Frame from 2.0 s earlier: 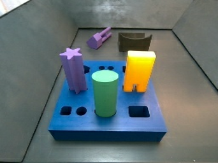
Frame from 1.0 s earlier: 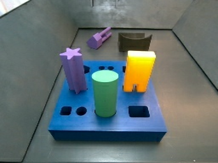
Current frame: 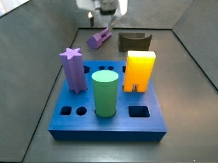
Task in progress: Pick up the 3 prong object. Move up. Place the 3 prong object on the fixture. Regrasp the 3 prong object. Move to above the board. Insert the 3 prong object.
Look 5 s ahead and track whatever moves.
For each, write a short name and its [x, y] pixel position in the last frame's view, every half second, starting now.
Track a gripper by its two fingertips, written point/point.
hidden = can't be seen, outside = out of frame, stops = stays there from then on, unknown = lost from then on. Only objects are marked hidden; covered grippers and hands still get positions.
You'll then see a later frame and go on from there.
purple 3 prong object: [99, 38] [99, 38] [99, 40] [98, 41] [97, 42] [98, 32] [98, 20] [99, 9] [101, 4] [105, 0] [117, 0]
gripper: [110, 33]/[93, 29] [105, 46]/[91, 40] [99, 47]/[93, 44] [99, 46]/[93, 44] [98, 47]/[92, 44] [98, 38]/[92, 36] [98, 29]/[92, 26] [98, 14]/[90, 12] [100, 2]/[92, 1] outside outside

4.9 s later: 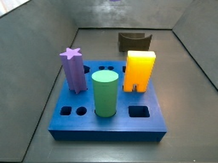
purple 3 prong object: [115, 0] [124, 0] [133, 1] [138, 4] [138, 7] [137, 14] [137, 25] [136, 34] stops
gripper: outside outside/[118, 0] [139, 7]/[128, 8] [146, 7]/[135, 8] [146, 7]/[134, 6] [145, 13]/[133, 12] [142, 31]/[132, 31] [149, 31]/[127, 30] [154, 12]/[129, 11] outside outside

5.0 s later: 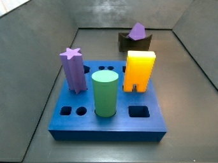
purple 3 prong object: [136, 34] [136, 34] [136, 34] [136, 34] [136, 34] [136, 34] [136, 34] [136, 34] [136, 34] [136, 30] [134, 12]
gripper: outside outside outside outside outside outside [154, 3]/[129, 2] [150, 22]/[128, 22] [147, 36]/[126, 37] [140, 34]/[131, 34] [138, 18]/[128, 18]

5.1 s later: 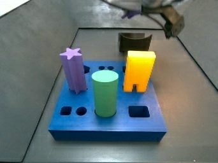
purple 3 prong object: [134, 8] [126, 0] hidden hidden [106, 0] [105, 0] [103, 0] [105, 0] [104, 1] [104, 3] [107, 9]
gripper: [138, 13]/[128, 13] outside outside outside outside outside outside outside outside outside outside

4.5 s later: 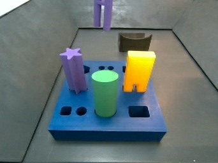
purple 3 prong object: [104, 3] [107, 9] [111, 15] [111, 22] [111, 29] [110, 36] [108, 37] [105, 39] [106, 41] [106, 45] [107, 53]
gripper: outside outside [113, 0]/outside [110, 14]/[106, 9] [109, 31]/[105, 25] [109, 37]/[104, 31] [108, 38]/[103, 32] [103, 41]/[98, 34] [106, 42]/[99, 36] [107, 47]/[99, 40] [109, 59]/[101, 52]

